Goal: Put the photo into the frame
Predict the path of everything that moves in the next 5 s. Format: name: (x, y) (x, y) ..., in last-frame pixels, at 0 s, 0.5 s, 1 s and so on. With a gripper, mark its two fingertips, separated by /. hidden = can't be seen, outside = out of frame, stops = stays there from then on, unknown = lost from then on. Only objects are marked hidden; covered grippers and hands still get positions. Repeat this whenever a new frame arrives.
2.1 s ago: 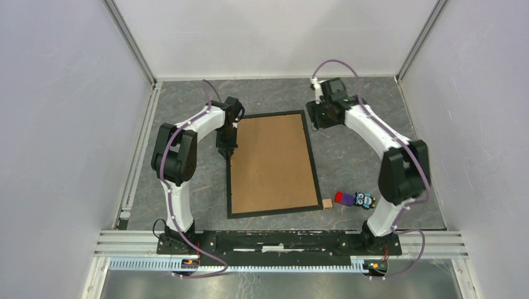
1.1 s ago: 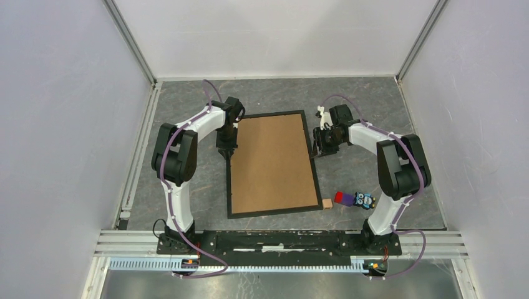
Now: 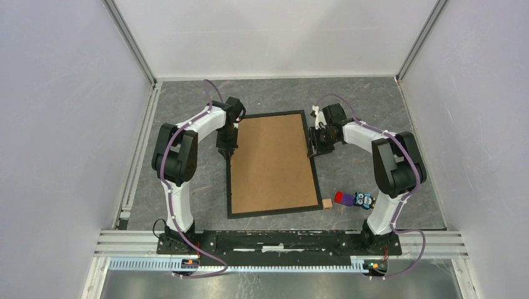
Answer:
black picture frame with photo: (270, 163) (270, 163) (270, 163) (262, 159) (262, 159) (262, 159) (262, 159) (262, 159) (261, 159) (255, 157) (245, 155)
robot's left gripper: (228, 158)/(230, 159) (227, 159)/(230, 159) (226, 159)/(231, 159) (219, 159)/(222, 159) (219, 159)/(222, 159) (219, 159)/(222, 159) (219, 159)/(222, 159) (219, 159)/(222, 159) (219, 159)/(221, 158) (213, 169)/(227, 167) (237, 196)/(256, 192)
robot's right gripper: (308, 156)/(313, 155) (304, 155)/(311, 153) (303, 153)/(311, 153) (294, 147)/(302, 147) (307, 164)/(315, 163) (310, 181)/(316, 179) (310, 182)/(315, 181) (309, 183)/(313, 182) (306, 182)/(311, 181) (295, 169)/(303, 167) (272, 129)/(284, 128)

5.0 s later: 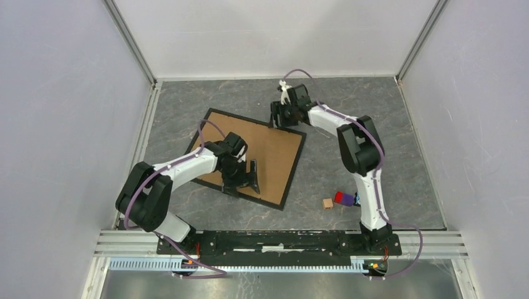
black picture frame with photo: (244, 155) (242, 155) (242, 155) (253, 158) stops
robot's left gripper: (239, 195)/(258, 191) (216, 139)/(235, 129) (185, 141)/(201, 129) (196, 163)/(209, 154) (200, 165)/(207, 161) (203, 165)/(209, 161) (203, 164)/(209, 161) stops
robot's right gripper: (269, 126)/(281, 124) (285, 124)/(303, 117) (295, 161)/(311, 156) (301, 159)/(316, 157) (309, 154)/(319, 154) (309, 143)/(316, 144) (308, 141)/(314, 142) (308, 140)/(313, 141) (308, 140)/(313, 140) (307, 140)/(311, 140) (301, 136)/(306, 136)

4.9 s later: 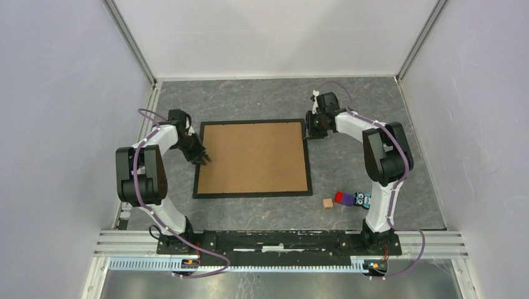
black picture frame with photo: (253, 158) (249, 157) (253, 159) (259, 161) (261, 162) stops
robot's right gripper: (304, 138)/(309, 139) (294, 131)/(299, 130) (306, 142)/(311, 140) (315, 151)/(320, 151) (315, 153)/(320, 153) (317, 151)/(321, 152) stops

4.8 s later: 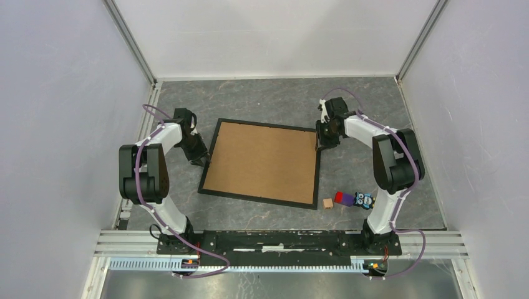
robot's right gripper: (317, 150)/(321, 150) (313, 142)/(322, 141) (319, 179)/(325, 179) (318, 180)/(323, 180) (317, 180)/(321, 180) (316, 181)/(320, 181) (316, 182)/(320, 181) (312, 175)/(321, 173) (317, 172)/(326, 170) (320, 179)/(325, 178) (318, 178)/(322, 178)

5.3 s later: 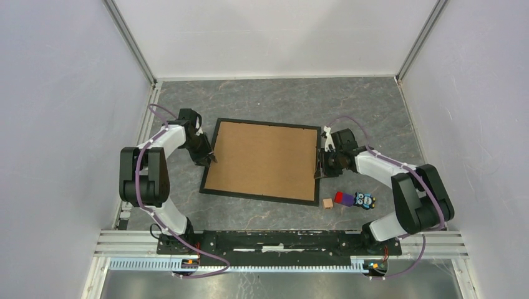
black picture frame with photo: (264, 160) (256, 158) (256, 158) (256, 158) (253, 157) (252, 156) (249, 154) (247, 151) (247, 142) (245, 117) (230, 88)
robot's left gripper: (209, 165)/(216, 161) (210, 165)/(216, 162) (213, 158)/(228, 152) (231, 159)/(250, 157) (251, 169)/(270, 173) (264, 192)/(278, 208) (278, 192)/(286, 214) (285, 179)/(288, 193) (286, 173)/(287, 174) (258, 90)/(260, 91) (188, 83)/(189, 82)
robot's right gripper: (316, 178)/(320, 178) (306, 171)/(320, 168) (310, 179)/(319, 179) (304, 186)/(312, 186) (305, 184)/(307, 184) (304, 184)/(307, 184) (301, 178)/(303, 178) (300, 177)/(302, 177) (311, 128)/(326, 129) (366, 102)/(388, 104) (356, 116)/(377, 117)

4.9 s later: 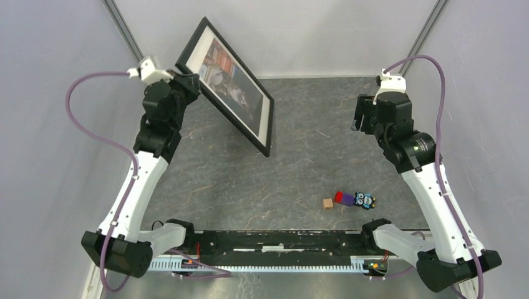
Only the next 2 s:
black picture frame with photo: (231, 85) (221, 107) (213, 126) (213, 130) (213, 135)
robot's left gripper: (193, 75)/(194, 74) (161, 128)/(161, 127) (160, 148)/(160, 147) (161, 170)/(158, 152) (163, 134)/(170, 112)
robot's right gripper: (357, 115)/(378, 116) (348, 126)/(370, 126) (348, 128)/(375, 126) (349, 127)/(377, 125) (359, 121)/(389, 118)

